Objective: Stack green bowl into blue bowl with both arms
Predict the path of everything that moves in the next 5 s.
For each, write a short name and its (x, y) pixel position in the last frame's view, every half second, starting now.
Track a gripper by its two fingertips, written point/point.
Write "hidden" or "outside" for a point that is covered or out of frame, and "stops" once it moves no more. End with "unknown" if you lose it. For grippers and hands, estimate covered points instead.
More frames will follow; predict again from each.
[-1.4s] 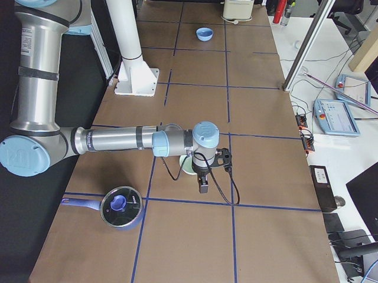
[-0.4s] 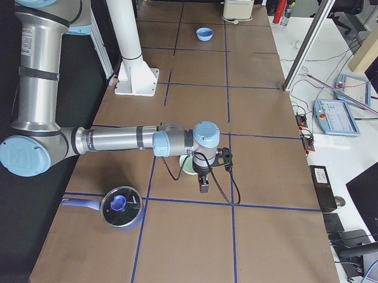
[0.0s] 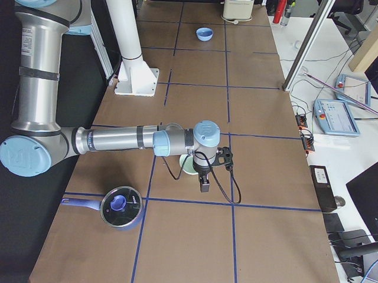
blue bowl: (204, 34) (204, 34) (204, 34) (204, 34) (204, 34) (205, 35) (205, 37) (209, 50) (209, 66) (204, 77) (202, 81)
left gripper: (204, 192)/(204, 189) (205, 190)/(205, 188) (206, 188)/(206, 186) (206, 187)/(206, 185) (206, 186)/(205, 183) (205, 185)/(205, 183) (205, 186)/(204, 183) (205, 185)/(204, 183) (206, 184)/(205, 182) (206, 184)/(205, 182) (208, 182)/(206, 179)
right gripper: outside outside outside outside (203, 19)/(203, 16) (204, 25)/(204, 22) (206, 32)/(206, 30) (208, 48)/(208, 46) (207, 63)/(207, 61) (202, 74)/(202, 72) (201, 76)/(200, 74)

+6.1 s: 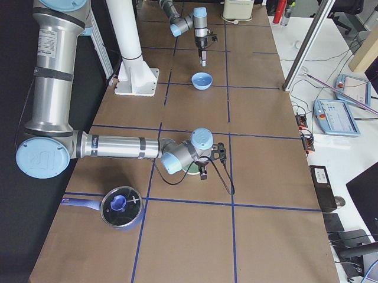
green bowl: (192, 163) (196, 138) (201, 113) (204, 84) (204, 76) (203, 78) stops
left gripper: (204, 179)/(203, 172) (205, 151)/(203, 145) (205, 123)/(204, 119) (205, 91)/(204, 90) (202, 83)/(201, 81) (201, 85)/(201, 81) (202, 90)/(202, 86) (208, 109)/(208, 105) (216, 156)/(215, 152) (214, 197)/(212, 194) (207, 202)/(205, 200)
right gripper: (204, 66)/(203, 62) (205, 64)/(204, 60) (207, 61)/(205, 58) (208, 58)/(206, 55) (207, 52)/(205, 49) (206, 47)/(204, 44) (206, 42)/(204, 39) (207, 38)/(205, 35) (210, 20)/(209, 18) outside outside

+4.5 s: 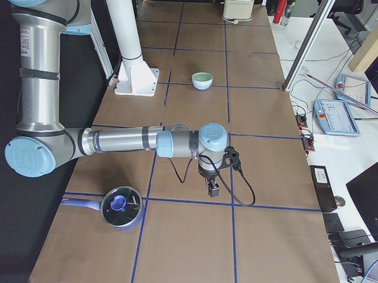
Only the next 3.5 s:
left gripper: (214, 196)/(212, 194) (208, 202)/(205, 200) (207, 202)/(205, 199) (208, 201)/(206, 198) (209, 199)/(207, 197) (210, 198)/(208, 196) stops

